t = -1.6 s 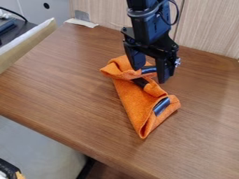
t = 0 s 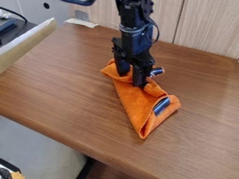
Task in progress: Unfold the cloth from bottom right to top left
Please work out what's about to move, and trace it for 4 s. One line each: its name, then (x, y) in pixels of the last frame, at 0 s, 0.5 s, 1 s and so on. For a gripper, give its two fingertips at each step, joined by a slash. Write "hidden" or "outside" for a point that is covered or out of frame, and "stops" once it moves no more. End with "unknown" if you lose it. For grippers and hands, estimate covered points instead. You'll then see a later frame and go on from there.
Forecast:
orange cloth with black tape: (140, 95) (140, 95) (137, 88) (133, 84) (130, 84) (127, 86) (127, 86) (128, 87) (125, 87)
black robot gripper: (124, 75)/(137, 86) (125, 78)/(131, 83) (115, 54)/(119, 57) (93, 43)/(97, 44) (74, 49)/(78, 50) (68, 61)/(74, 62) (63, 56)/(76, 59) (59, 43)/(77, 47) (55, 30)/(75, 34)

